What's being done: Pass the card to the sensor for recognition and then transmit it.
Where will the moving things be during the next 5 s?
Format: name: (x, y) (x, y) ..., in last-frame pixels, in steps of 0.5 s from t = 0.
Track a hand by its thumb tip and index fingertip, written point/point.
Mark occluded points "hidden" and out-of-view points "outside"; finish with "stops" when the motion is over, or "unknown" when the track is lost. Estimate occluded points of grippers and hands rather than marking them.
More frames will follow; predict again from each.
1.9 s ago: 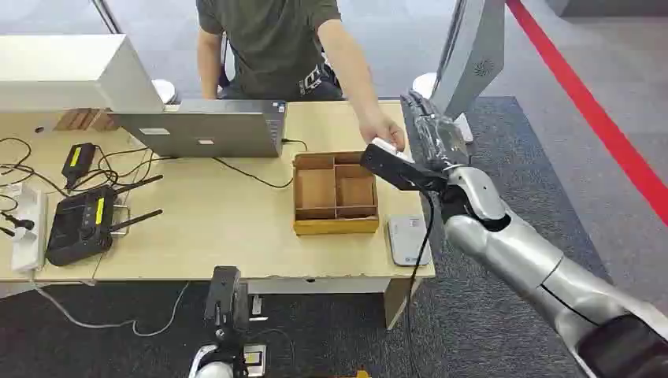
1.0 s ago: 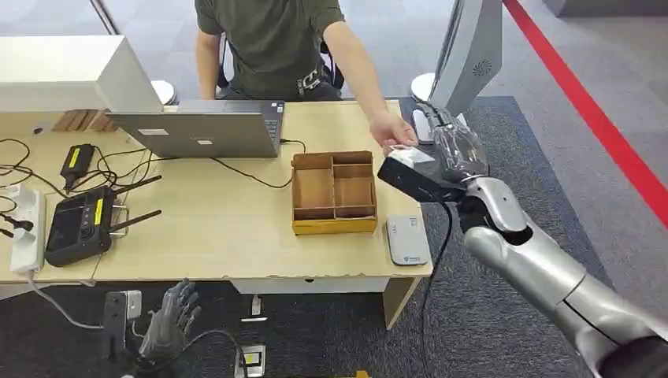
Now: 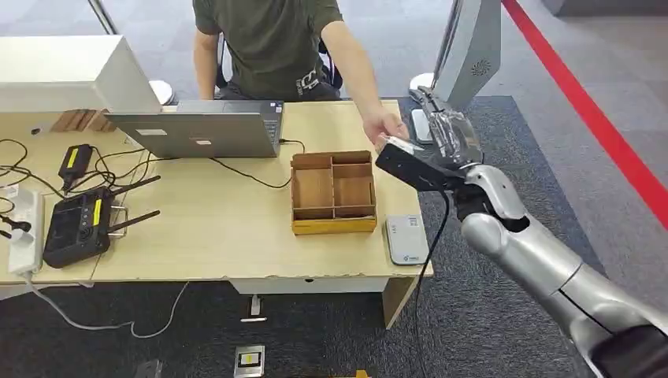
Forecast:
white ID card: (406, 147) (408, 152) (409, 158) (408, 152) (410, 152) (415, 163) (419, 178) (425, 194) (434, 213) (431, 223) (425, 228)
right robot hand: (401, 150)/(409, 92) (401, 154)/(407, 97) (402, 157)/(405, 102) (404, 157)/(403, 132) (408, 160)/(402, 150) (413, 171)/(406, 162) (417, 185)/(411, 176) (424, 201)/(419, 192) (433, 219)/(428, 212) (430, 230)/(425, 222) (424, 234)/(418, 227)
human hand on the right: (401, 139)/(406, 141) (402, 142)/(407, 144) (403, 145)/(408, 147) (402, 144)/(405, 149) (398, 132)/(398, 142) (383, 128)/(384, 138) (361, 132)/(365, 140) (343, 136)/(350, 141) stops

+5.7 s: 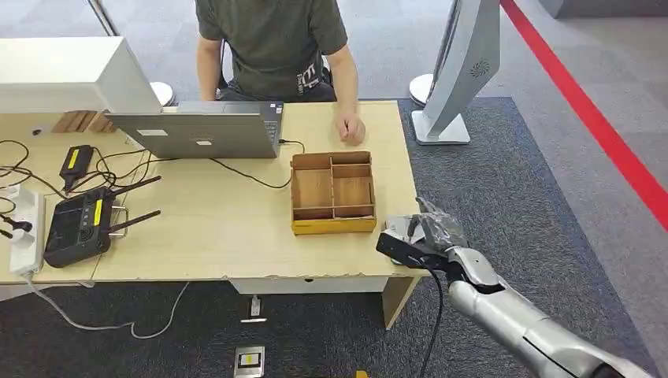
white ID card: (416, 234) (426, 217) (435, 162) (420, 145) (399, 138) (385, 132) (379, 128) (333, 92) (298, 76) (264, 90) hidden
right robot hand: (415, 241)/(409, 233) (425, 224)/(421, 216) (433, 171)/(428, 160) (419, 154)/(413, 144) (400, 146)/(392, 137) (386, 142)/(378, 134) (379, 143)/(373, 135) (364, 151)/(368, 97) (375, 173)/(396, 119) (372, 194)/(398, 134) (366, 220)/(387, 155)
human hand on the right: (342, 136)/(350, 141) (342, 136)/(350, 141) (342, 136)/(350, 141) (345, 133)/(355, 140) (348, 129)/(362, 138) (354, 125)/(368, 133) (363, 122)/(373, 124) (326, 93)/(335, 85) (294, 81)/(301, 74) (261, 89)/(268, 93) (273, 103)/(278, 110)

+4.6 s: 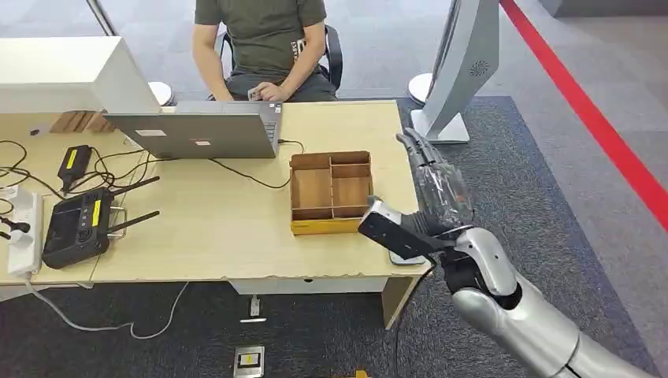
white ID card: (257, 94) hidden hidden hidden (303, 86) (314, 111) hidden (320, 117) stops
right robot hand: (371, 198)/(397, 136) (365, 226)/(385, 160) (369, 231)/(377, 166) (372, 226)/(366, 167) (370, 225)/(360, 171) (370, 226)/(362, 172) (371, 225)/(365, 169) (371, 224)/(365, 168) (371, 233)/(367, 173) (373, 242)/(370, 178) (376, 246)/(375, 178)
human hand on the right: (254, 91)/(261, 98) (278, 105)/(283, 113) (278, 105)/(283, 113) (282, 89)/(288, 92) (295, 87)/(306, 89) (305, 113)/(319, 121) (308, 116)/(320, 126) (310, 120)/(335, 127) (313, 117)/(332, 125) (314, 114)/(324, 123) (312, 115)/(324, 121)
human hand on the left: (239, 108)/(236, 118) (239, 108)/(236, 118) (244, 106)/(241, 117) (252, 104)/(249, 115) outside outside outside outside outside outside outside

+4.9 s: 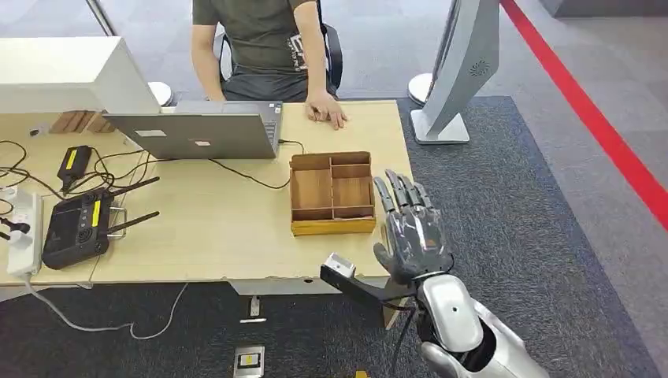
right robot hand: (377, 245)/(376, 178) (375, 246)/(373, 179) (347, 265)/(343, 196) (338, 270)/(328, 206) (338, 252)/(321, 194) (339, 240)/(322, 192) (347, 228)/(331, 186) (355, 219)/(343, 182) (360, 217)/(350, 186) (360, 219)/(349, 190) (360, 221)/(350, 194)
human hand on the right: (311, 116)/(324, 120) (314, 114)/(325, 125) (309, 121)/(333, 131) (310, 121)/(333, 130) (314, 120)/(332, 129) (313, 122)/(336, 131) (309, 121)/(330, 132) (307, 119)/(323, 133) stops

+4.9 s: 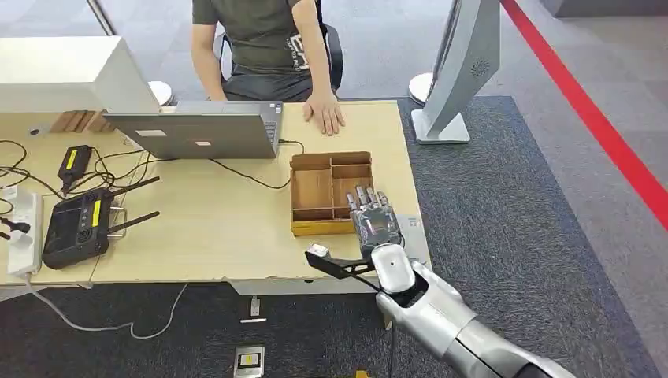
wooden compartment box: (334, 193) (334, 193) (334, 193) (334, 193) (334, 193) (334, 193) (334, 193) (334, 193) (334, 193) (334, 193) (336, 207)
right robot hand: (359, 220)/(349, 193) (366, 222)/(357, 196) (371, 222)/(364, 196) (367, 221)/(360, 195) (360, 220)/(350, 193) (354, 222)/(342, 197) (353, 222)/(341, 199) (354, 222)/(344, 199) (353, 223)/(344, 200) (352, 223)/(341, 203) (350, 229)/(342, 217)

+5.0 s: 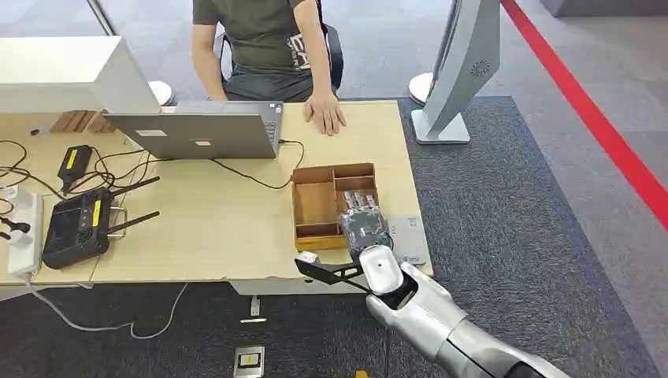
tan card: hidden hidden hidden hidden hidden hidden hidden hidden (335, 132) (323, 100) (322, 116)
right robot hand: (350, 229)/(342, 217) (348, 233)/(339, 222) (349, 232)/(342, 221) (353, 221)/(346, 209) (360, 177)/(354, 164) (354, 163)/(348, 150) (336, 135)/(327, 122) (335, 141)/(329, 130) (333, 143)/(327, 129) (335, 170)/(350, 113) (447, 172)/(485, 135)
human hand on the right: (307, 120)/(323, 133) (307, 120)/(323, 133) (307, 120)/(323, 133) (307, 120)/(323, 133) (308, 118)/(322, 132) (311, 106)/(323, 123) (317, 92)/(330, 103) (328, 120)/(338, 129) (329, 126)/(338, 135) (319, 98)/(327, 104) (322, 112)/(330, 115)

